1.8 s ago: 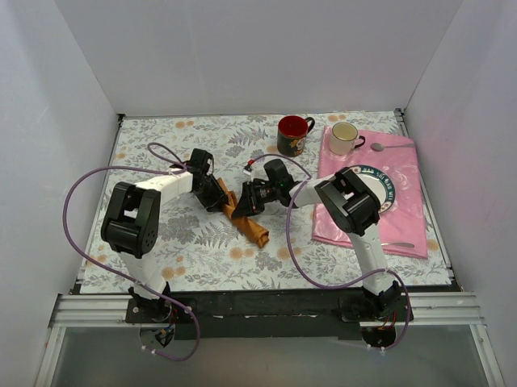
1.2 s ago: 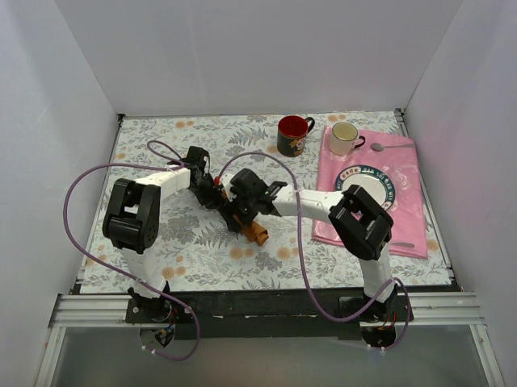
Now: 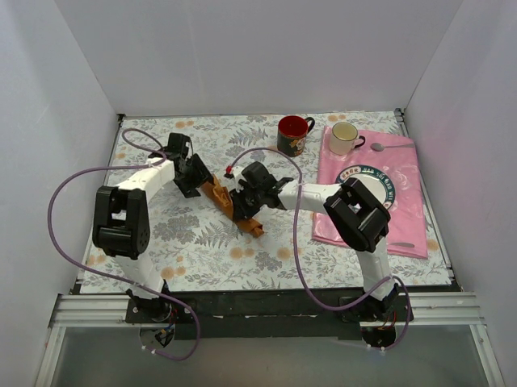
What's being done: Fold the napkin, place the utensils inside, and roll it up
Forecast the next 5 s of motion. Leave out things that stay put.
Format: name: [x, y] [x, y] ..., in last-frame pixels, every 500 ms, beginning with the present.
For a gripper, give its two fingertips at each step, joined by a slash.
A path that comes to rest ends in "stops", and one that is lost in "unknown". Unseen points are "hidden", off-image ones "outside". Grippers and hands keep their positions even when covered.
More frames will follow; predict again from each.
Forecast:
robot's left gripper: [200, 194]/[213, 184] [214, 188]/[223, 179] [222, 185]/[229, 176] [223, 188]/[230, 180] [214, 181]/[225, 171] [179, 182]/[192, 164] [178, 198]/[191, 180] [184, 197]/[198, 179] [201, 201]/[214, 184] [216, 206]/[230, 191] [217, 198]/[222, 193]
robot's right gripper: [235, 218]/[237, 216] [236, 216]/[237, 217] [234, 215]/[240, 215] [240, 221]/[250, 216] [244, 224]/[255, 215] [220, 206]/[236, 190] [222, 212]/[235, 199] [226, 209]/[230, 204] [225, 204]/[227, 203] [226, 210]/[227, 209] [225, 211]/[228, 210]

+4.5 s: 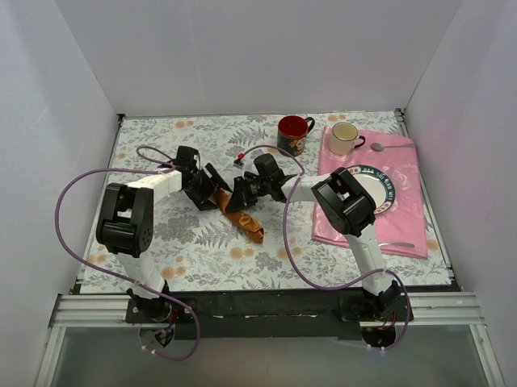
robot's left gripper: [217, 206]/[230, 191] [217, 198]/[222, 193] [218, 200]/[223, 195] [217, 209]/[222, 204] [217, 209]/[220, 206] [211, 205]/[221, 196] [205, 178]/[218, 165] [226, 184]/[235, 173] [227, 190]/[235, 180] [226, 189]/[235, 179] [226, 174]/[235, 163]
robot's right gripper: [226, 210]/[227, 210] [224, 211]/[228, 210] [222, 221]/[237, 207] [231, 219]/[243, 203] [233, 215]/[238, 207] [229, 211]/[230, 211] [234, 207]/[234, 207] [236, 207]/[238, 207] [237, 206]/[246, 205] [246, 215]/[255, 210] [246, 215]/[257, 208]

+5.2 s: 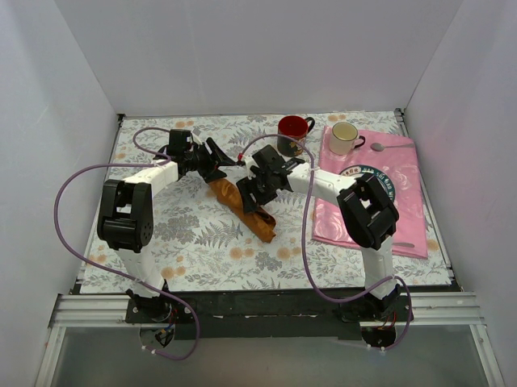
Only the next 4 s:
robot's left gripper: [227, 174]/[236, 164] [228, 177]/[237, 166] [228, 183]/[237, 172] [228, 186]/[237, 175] [228, 186]/[237, 175] [227, 185]/[236, 174] [223, 181]/[232, 170] [224, 167]/[236, 158] [258, 171]/[277, 171]
robot's right gripper: [244, 212]/[256, 205] [245, 214]/[250, 211] [241, 215]/[248, 212] [246, 217]/[258, 211] [252, 230]/[259, 226] [251, 227]/[261, 222] [245, 222]/[251, 219] [251, 211]/[265, 203] [300, 218]/[324, 209]

